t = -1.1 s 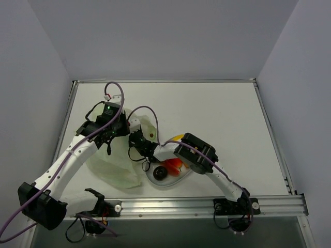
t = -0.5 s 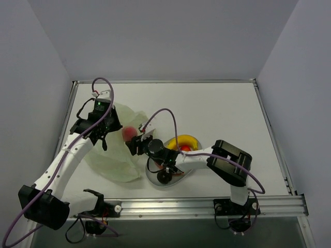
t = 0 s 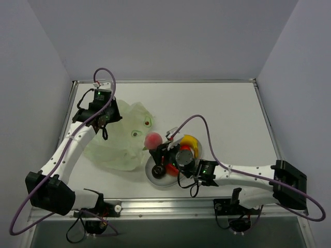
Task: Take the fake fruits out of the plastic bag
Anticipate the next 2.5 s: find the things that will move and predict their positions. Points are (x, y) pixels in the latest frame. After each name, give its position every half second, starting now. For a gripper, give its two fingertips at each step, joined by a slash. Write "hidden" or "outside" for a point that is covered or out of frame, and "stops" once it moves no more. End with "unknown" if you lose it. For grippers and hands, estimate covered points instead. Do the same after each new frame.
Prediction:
pink peach: (153, 141) (176, 145) (178, 146) stops
robot's left gripper: (120, 114)/(120, 114) (119, 119)/(119, 119) (119, 122)/(119, 122) (119, 122)/(119, 122) (122, 115)/(123, 115) (112, 109)/(127, 108)
robot's right gripper: (151, 150)/(158, 146) (173, 153)/(180, 151) (174, 156)/(182, 154) (172, 157)/(188, 152) (173, 145)/(190, 140) (210, 122)/(230, 122)

